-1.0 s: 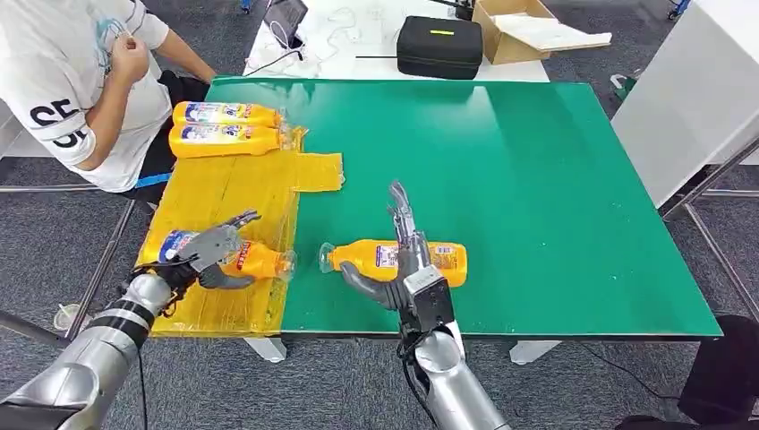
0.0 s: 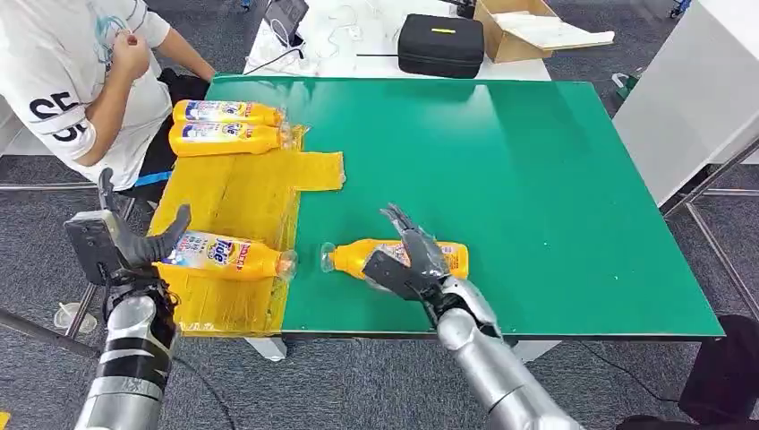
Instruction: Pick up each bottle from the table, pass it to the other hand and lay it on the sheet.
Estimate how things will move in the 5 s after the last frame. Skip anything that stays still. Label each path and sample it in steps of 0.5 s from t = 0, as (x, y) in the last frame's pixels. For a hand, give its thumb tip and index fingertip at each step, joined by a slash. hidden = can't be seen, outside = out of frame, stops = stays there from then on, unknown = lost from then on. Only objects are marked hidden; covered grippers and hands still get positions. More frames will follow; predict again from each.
orange detergent bottle: (396, 260) (396, 260) (396, 260) (396, 260) (398, 254) (415, 219) (432, 183) (385, 225) (323, 248) (306, 252) (301, 261)
orange detergent bottle: (218, 255) (218, 253) (220, 230) (223, 166) stops
left robot hand: (185, 208)/(107, 171) (206, 220)/(133, 179) (217, 219)/(148, 177) (225, 220)/(160, 177) (233, 225)/(172, 182) (252, 232)/(201, 187) (270, 239)/(230, 192) (310, 261)/(292, 194) (333, 283)/(320, 204) (328, 276)/(314, 205) (323, 273)/(313, 224)
right robot hand: (366, 277)/(389, 205) (393, 267)/(407, 199) (396, 285)/(396, 218) (407, 290)/(395, 228) (425, 287)/(411, 229) (427, 259)/(440, 202) (428, 232)/(468, 175) (394, 271)/(419, 209) (340, 298)/(356, 235) (323, 301)/(338, 239) (316, 306)/(328, 244)
human hand on the left: (125, 33)/(134, 36) (133, 80)/(149, 77) (173, 214)/(190, 203) (167, 148)/(185, 162) (145, 158)/(159, 181) outside outside outside outside outside outside

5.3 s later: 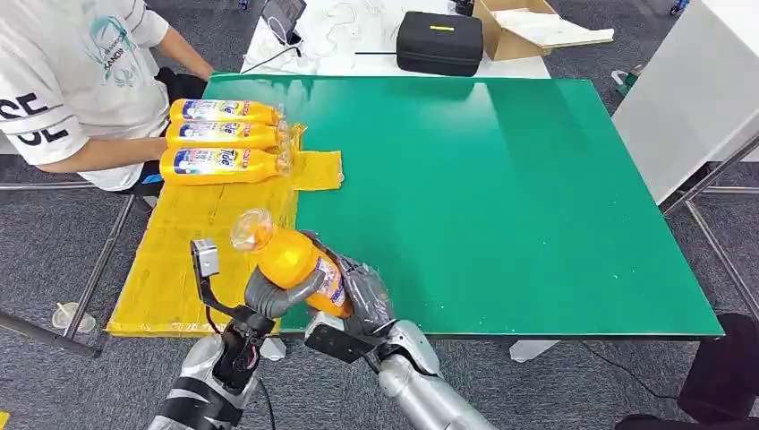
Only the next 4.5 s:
orange detergent bottle: (299, 266) (247, 222) (235, 214) (227, 223) (229, 247) (236, 252) stops
left robot hand: (320, 272)/(312, 235) (275, 220)/(247, 188) (255, 223)/(250, 185) (244, 239)/(253, 201) (252, 268)/(261, 223) (272, 286)/(278, 220) (271, 253)/(258, 201) (196, 230)/(114, 200) (209, 273)/(121, 246) (232, 309)/(153, 280)
right robot hand: (312, 309)/(323, 247) (330, 279)/(361, 205) (379, 281)/(400, 170) (404, 282)/(417, 150) (395, 283)/(399, 154) (385, 282)/(380, 159) (380, 258)/(375, 166) (388, 285)/(445, 204) (413, 300)/(499, 236) (429, 305)/(527, 254)
human hand on the left: outside outside outside outside outside (178, 121)/(186, 128) (185, 57)/(197, 64) (243, 22)/(255, 27) (259, 23)/(274, 23) (260, 27)/(277, 25)

